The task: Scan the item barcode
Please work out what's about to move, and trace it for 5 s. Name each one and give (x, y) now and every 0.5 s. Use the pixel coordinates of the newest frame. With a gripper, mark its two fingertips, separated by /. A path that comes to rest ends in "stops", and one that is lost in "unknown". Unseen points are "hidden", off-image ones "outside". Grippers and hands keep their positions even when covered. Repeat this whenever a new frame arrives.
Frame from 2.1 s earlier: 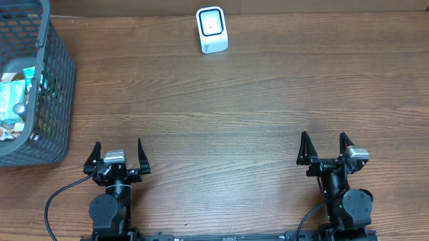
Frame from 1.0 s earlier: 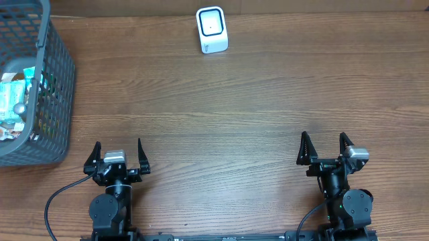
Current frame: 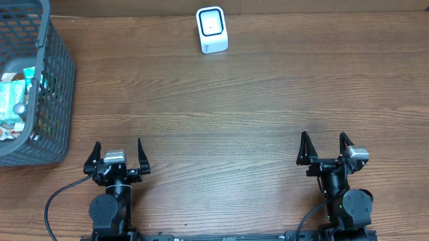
robot's left gripper: (101, 144)/(138, 140) (101, 144)/(138, 140) (101, 144)/(138, 140) (90, 137)/(130, 131) (47, 147)/(101, 138) outside/(42, 217) outside outside outside outside/(92, 2) (43, 55)/(91, 49)

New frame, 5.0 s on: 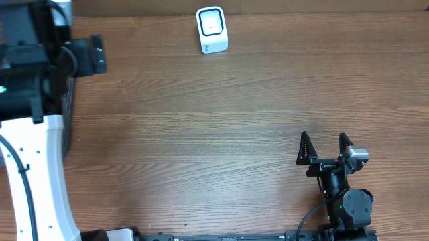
yellow bottle with silver cap: hidden (35, 118) (35, 118) (35, 118) (35, 118) (35, 118) (35, 118) (15, 103) hidden hidden (100, 38)
robot's left gripper: (43, 55)/(91, 49) outside outside/(3, 98) outside/(25, 104) (18, 127)/(45, 110) (24, 121)/(46, 107) (29, 117)/(42, 108) outside/(3, 83) outside (2, 43)/(13, 33) (88, 31)/(99, 25)

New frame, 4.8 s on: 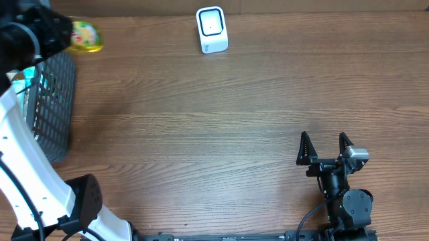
yellow bottle with silver cap: (78, 37) (133, 39) (178, 58) (224, 76) (260, 93) (280, 107) (282, 105) (284, 109) (287, 114) (288, 117) (288, 118)
robot's left gripper: (64, 33)/(75, 25) (118, 32)/(130, 28) (163, 49)/(176, 46) (222, 70)/(234, 69) (259, 79)/(271, 79) (274, 96)/(285, 97) (278, 94)/(289, 92) (279, 100)/(290, 99) (283, 104)/(294, 103) (281, 108)/(296, 107) (276, 110)/(301, 108)

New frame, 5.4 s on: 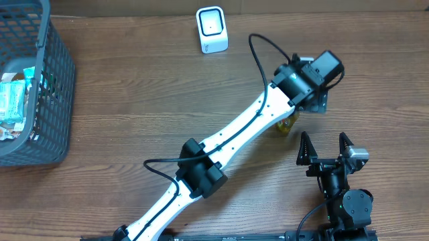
robot's left gripper: (279, 98)/(313, 100) (247, 71)/(284, 70) (217, 59)/(252, 61) (166, 27)/(206, 26) (87, 24)/(129, 15) (4, 57)/(47, 34) outside outside outside/(15, 61) (19, 89)/(42, 67) (29, 90)/(51, 69)

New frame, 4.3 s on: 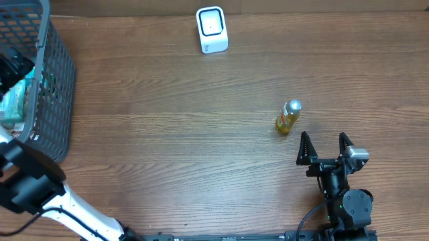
white jar with green lid: (44, 83) (44, 83) (44, 83) (44, 83) (44, 83) (44, 83) hidden (20, 29) (98, 20) (161, 23) (195, 40)
robot's left gripper: (12, 88)/(35, 65) (21, 89)/(43, 68) (35, 93)/(58, 74) (34, 96)/(59, 77) (35, 96)/(60, 78) (42, 95)/(60, 83) (11, 67)/(30, 54) outside/(3, 15) (66, 20)/(86, 7) (150, 20)/(174, 16) (175, 34)/(201, 34)

